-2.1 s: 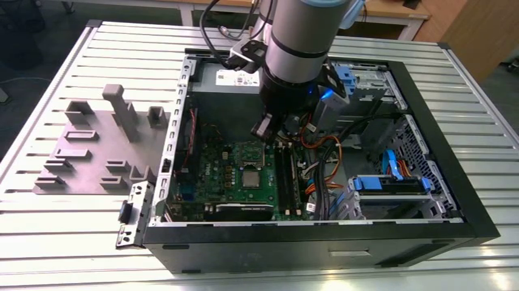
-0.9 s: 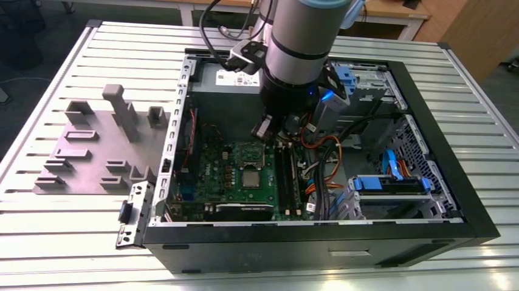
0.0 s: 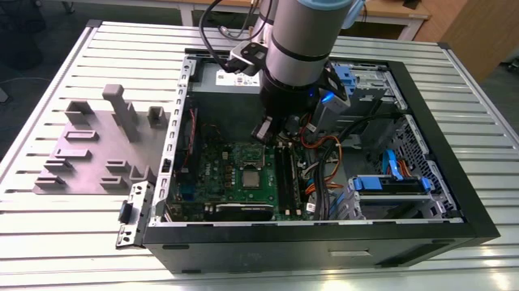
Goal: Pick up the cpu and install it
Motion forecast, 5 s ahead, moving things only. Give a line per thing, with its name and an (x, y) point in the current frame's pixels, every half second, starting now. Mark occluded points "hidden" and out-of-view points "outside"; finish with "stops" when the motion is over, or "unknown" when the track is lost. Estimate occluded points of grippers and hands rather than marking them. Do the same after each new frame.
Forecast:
metal CPU socket load plate: (251, 159) (251, 160) (251, 160) (251, 161) (251, 161) (251, 162) (251, 162) (251, 162) (251, 163) (251, 165) (251, 170)

